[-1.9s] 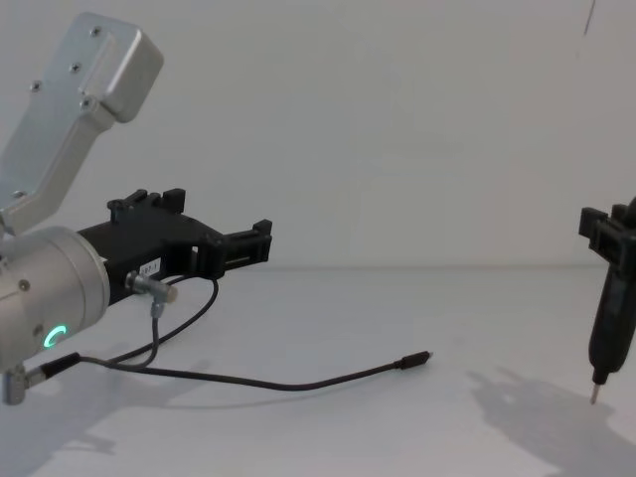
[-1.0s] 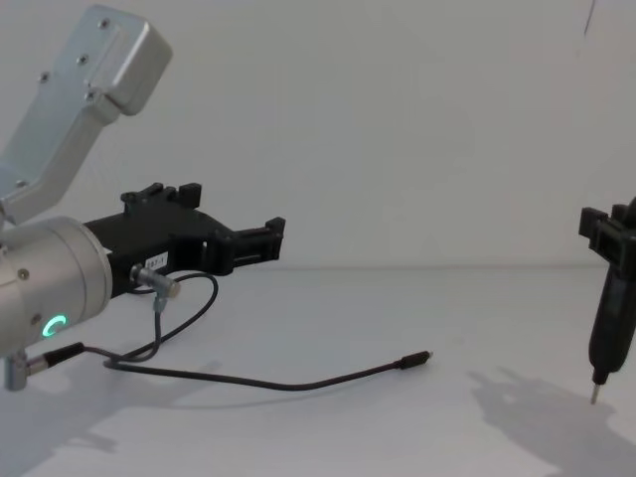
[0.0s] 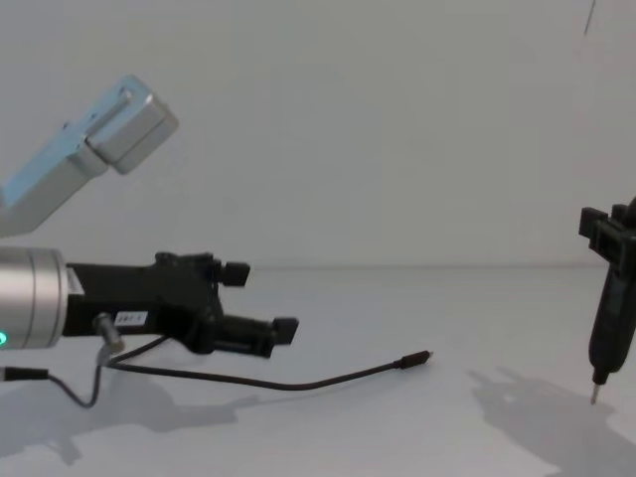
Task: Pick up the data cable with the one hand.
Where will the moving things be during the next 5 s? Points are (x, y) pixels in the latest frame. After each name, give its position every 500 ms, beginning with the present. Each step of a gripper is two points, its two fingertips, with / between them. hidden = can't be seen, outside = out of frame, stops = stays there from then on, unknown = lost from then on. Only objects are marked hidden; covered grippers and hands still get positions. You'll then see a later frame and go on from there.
left gripper: (290, 330)/(241, 274) (252, 369)/(219, 315) (283, 374)/(247, 322) (314, 379)/(276, 328) (345, 384)/(304, 335) (369, 385)/(322, 333) (375, 385)/(324, 335) (375, 388)/(324, 343) (373, 397)/(328, 358) (367, 394)/(330, 362) (360, 388)/(332, 363)

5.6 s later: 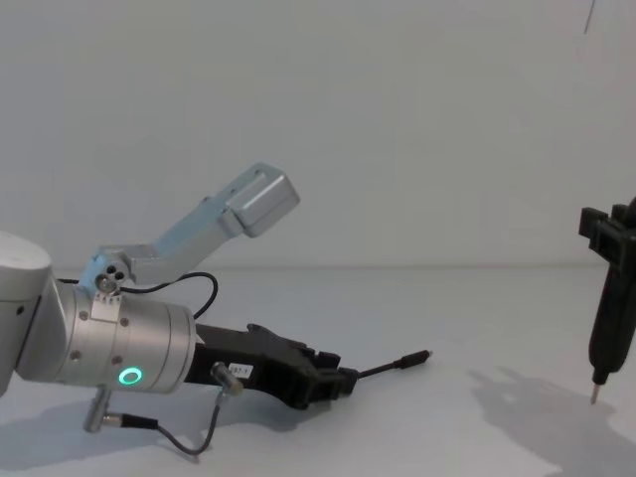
black data cable: (219, 348) (218, 349) (222, 346) (188, 334) (164, 327) (171, 331) (185, 335) (192, 338) stops
black test pen: (616, 310) (616, 310) (616, 310) (616, 310) (617, 308) (614, 267) (605, 214) (576, 189) (543, 184) (513, 183) (497, 186)
left gripper: (352, 381)/(334, 365) (347, 386)/(339, 375) (348, 378)/(341, 369) (294, 350)/(288, 342) (254, 335)/(250, 327) (266, 337)/(262, 327) (290, 343)/(285, 333) (300, 348)/(295, 337) stops
right gripper: (587, 222)/(619, 217) (587, 222)/(619, 217) (587, 222)/(619, 217) (587, 222)/(619, 217) (587, 220)/(619, 215) (589, 177)/(621, 175) (586, 118)/(618, 120) (566, 92)/(592, 94) (538, 89)/(561, 88) (511, 91)/(533, 88) (495, 94)/(517, 92)

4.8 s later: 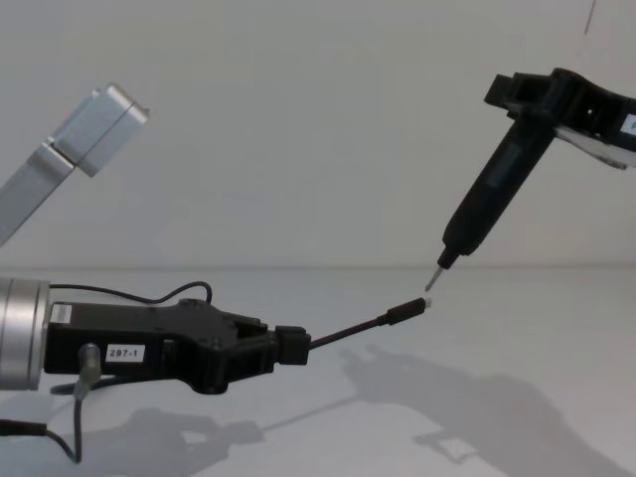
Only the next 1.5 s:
black test pen: (496, 183) (498, 190) (503, 197) (501, 201)
right gripper: (495, 91)/(517, 88) (496, 99)/(517, 97) (498, 106)/(520, 104) (497, 110)/(519, 107)

